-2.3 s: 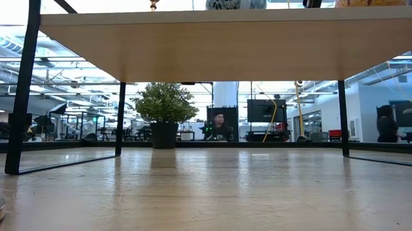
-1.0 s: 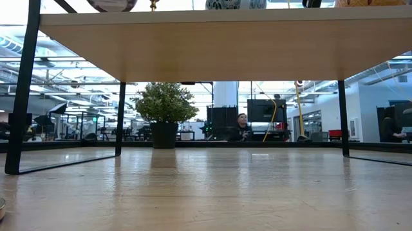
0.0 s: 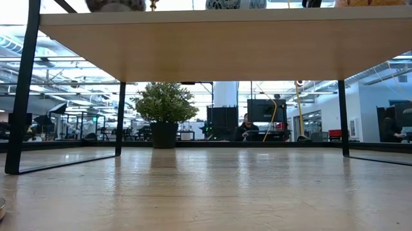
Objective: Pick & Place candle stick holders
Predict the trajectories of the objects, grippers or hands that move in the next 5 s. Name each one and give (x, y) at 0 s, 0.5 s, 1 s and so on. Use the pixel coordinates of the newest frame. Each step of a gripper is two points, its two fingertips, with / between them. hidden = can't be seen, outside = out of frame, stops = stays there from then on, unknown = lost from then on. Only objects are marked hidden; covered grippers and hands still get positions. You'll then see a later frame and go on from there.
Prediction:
colorful patterned candle holder: (115, 4) (114, 5) (120, 5) (128, 6) stops
left gripper: outside outside outside outside outside outside outside outside (92, 20)/(105, 18) (97, 26)/(112, 23) (98, 27)/(113, 24)

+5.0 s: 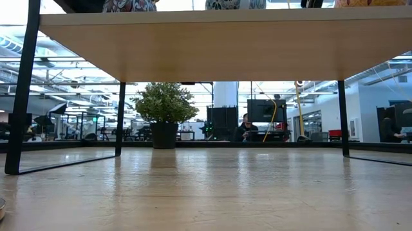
left gripper: (98, 27)/(113, 24) (95, 24)/(110, 22) (89, 17)/(102, 15) outside outside outside outside outside outside outside outside
right gripper: (306, 10)/(316, 11) (306, 10)/(316, 11) (306, 10)/(316, 11) (306, 10)/(316, 11) (306, 10)/(317, 11) (306, 10)/(317, 11) (306, 10)/(317, 11) (305, 10)/(317, 11) (302, 10)/(313, 11) (289, 10)/(297, 11) outside

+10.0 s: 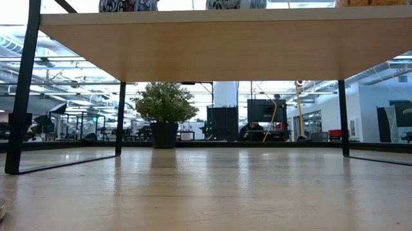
colorful patterned candle holder: (128, 6) (128, 6) (127, 6) (121, 6) (120, 6) stops

